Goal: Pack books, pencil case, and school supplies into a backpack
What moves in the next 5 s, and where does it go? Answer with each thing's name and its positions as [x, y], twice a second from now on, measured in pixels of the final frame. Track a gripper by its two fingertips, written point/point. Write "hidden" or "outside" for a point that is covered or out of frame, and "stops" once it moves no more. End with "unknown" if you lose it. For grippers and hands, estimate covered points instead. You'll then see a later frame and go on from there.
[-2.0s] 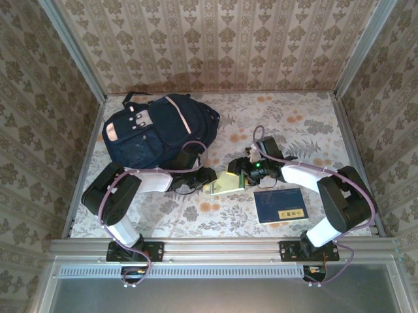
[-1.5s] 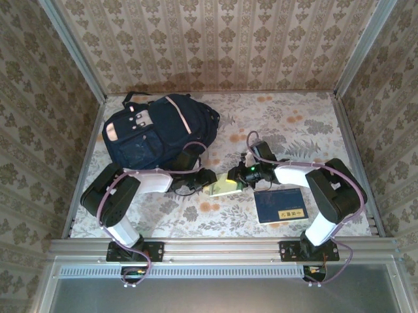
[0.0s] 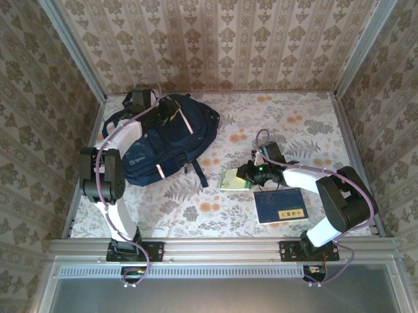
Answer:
navy backpack: [160, 139] [160, 139] [160, 139] [170, 141] [181, 142] [188, 143] [188, 143] [187, 142] [183, 140] [174, 145] [173, 151]
small green book: [236, 179] [236, 179] [236, 179] [235, 171] [233, 163] [233, 158] hidden hidden hidden hidden hidden
left gripper: [179, 110]/[172, 119] [181, 107]/[174, 116] [185, 108]/[179, 115] [187, 110]/[182, 116] [189, 112]/[186, 116] [191, 114]/[188, 116] [190, 113]/[188, 115] [187, 111]/[185, 113] [178, 107]/[176, 110] [173, 110]/[170, 117] [214, 121]/[210, 128]
right gripper: [237, 177]/[240, 180] [237, 177]/[240, 180] [237, 177]/[240, 180] [235, 168]/[238, 171] [234, 159]/[236, 161] [228, 150]/[230, 153] [206, 138]/[208, 141] [199, 129]/[202, 136] [206, 124]/[212, 139] [234, 142]/[240, 150] [278, 176]/[287, 183]

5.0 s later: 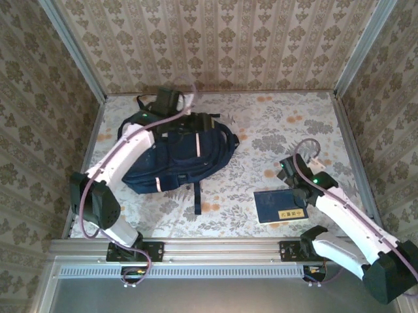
blue book with yellow label: [280, 205] [280, 205] [280, 205] [279, 205] [269, 191] [266, 187] [267, 188] [268, 190] [268, 186] [269, 185] [268, 182]
left gripper: [214, 121]/[210, 128] [232, 144]/[226, 149] [251, 166]/[242, 170] [258, 174]/[248, 177] [258, 173]/[248, 176] [256, 170]/[246, 175] [259, 176]/[246, 179] [259, 180]/[248, 183] stops
right gripper: [278, 176]/[287, 183] [274, 173]/[284, 180] [269, 169]/[281, 178] [275, 184]/[288, 194] [268, 170]/[282, 180] [271, 179]/[284, 192] [271, 189]/[283, 202] [272, 190]/[283, 201] [274, 185]/[283, 196] [271, 179]/[281, 192] [268, 174]/[280, 190]

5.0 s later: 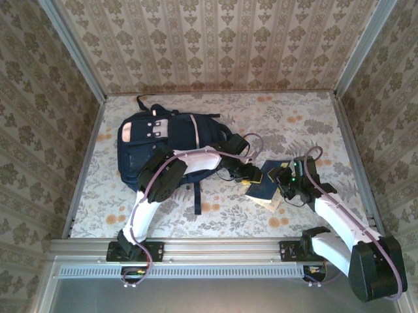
blue book with yellow label: [268, 182] [268, 181] [266, 178] [253, 157] [245, 151] [238, 139] [234, 121] [234, 119] [238, 122] [260, 141] [264, 150]
left gripper: [260, 181]/[249, 183] [258, 181]/[248, 183] [251, 177]/[241, 181] [244, 155]/[233, 163] [238, 146]/[230, 153] [234, 134]/[232, 136] [228, 118]/[226, 121] [227, 116]/[226, 119] [223, 117]/[221, 120] [203, 127]/[199, 133] [201, 131]/[194, 138]
right gripper: [268, 174]/[280, 190] [270, 177]/[280, 189] [271, 176]/[277, 184] [262, 157]/[266, 161] [255, 151]/[261, 158] [248, 148]/[261, 165] [240, 140]/[251, 157] [239, 130]/[245, 139] [243, 128]/[246, 131] [264, 146]/[266, 150] [268, 154]/[270, 158]

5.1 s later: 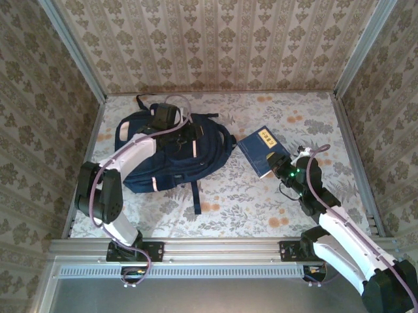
navy backpack: [170, 149] [176, 152] [182, 154] [188, 157] [189, 157] [189, 156] [188, 154] [198, 161] [201, 164] stops
blue book with yellow label: [263, 151] [255, 153] [246, 154] [236, 156] [212, 153] hidden hidden hidden hidden hidden hidden
left gripper: [202, 131]/[195, 138] [199, 131]/[192, 137] [194, 131]/[190, 136] [189, 132]/[187, 134] [190, 132]/[188, 134] [188, 129]/[186, 132] [186, 124]/[184, 127] [214, 133]/[210, 137] [209, 134]/[205, 140] [174, 146]/[171, 153] [172, 154]/[168, 160]
right gripper: [267, 155]/[269, 159] [260, 155]/[262, 159] [251, 156]/[253, 159] [242, 156]/[244, 158] [213, 154]/[215, 157] [203, 143]/[205, 149] [217, 134]/[219, 149] [243, 157]/[248, 165] [227, 190]/[232, 195] [190, 211]/[193, 215] [177, 218]/[180, 223]

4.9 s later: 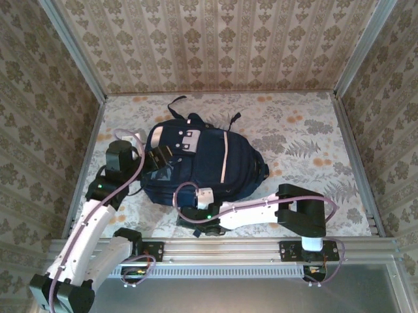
navy backpack: [201, 164] [202, 163] [202, 162] [201, 161] [202, 160] [202, 158] [201, 157] [199, 157] [196, 151] stops
left gripper: [172, 153]/[168, 159] [172, 160]/[168, 166] [172, 166]/[168, 171] [169, 183]/[166, 187] [169, 188]/[166, 192] [168, 189]/[165, 192] [165, 187]/[163, 189] [160, 182]/[158, 184] [159, 155]/[156, 159] [170, 180]/[167, 187] [175, 183]/[172, 189]
right gripper: [177, 218]/[180, 224] [176, 217]/[179, 220] [178, 216]/[182, 219] [184, 213]/[188, 217] [187, 211]/[190, 214] [189, 208]/[192, 210] [213, 207]/[215, 209] [229, 208]/[231, 211] [196, 213]/[198, 214] [189, 212]/[192, 214] [189, 212]/[191, 214]

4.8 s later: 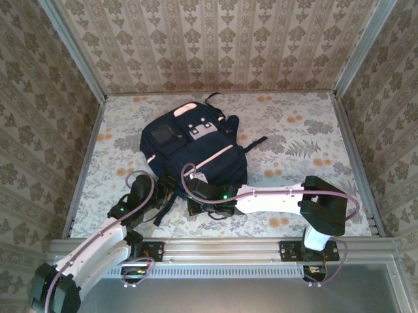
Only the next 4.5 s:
navy backpack: [195, 153] [195, 153] [195, 153] [193, 153] [188, 154] [185, 156] [185, 156] [185, 156] [185, 155] [181, 156]
left gripper: [176, 181]/[172, 190] [174, 185]/[172, 188] [172, 185]/[170, 188] [165, 178]/[163, 181] [160, 172]/[156, 178] [165, 185]/[155, 198] [168, 189]/[163, 196] [166, 190]/[162, 195] [163, 187]/[160, 191] [158, 177]/[155, 182]
right gripper: [189, 212]/[191, 214] [191, 212]/[193, 214] [206, 210]/[208, 212] [211, 209]/[214, 211] [193, 208]/[196, 211] [177, 207]/[181, 211] [177, 208]/[181, 211] [187, 212]/[191, 214] [204, 208]/[207, 211] [183, 207]/[187, 210]

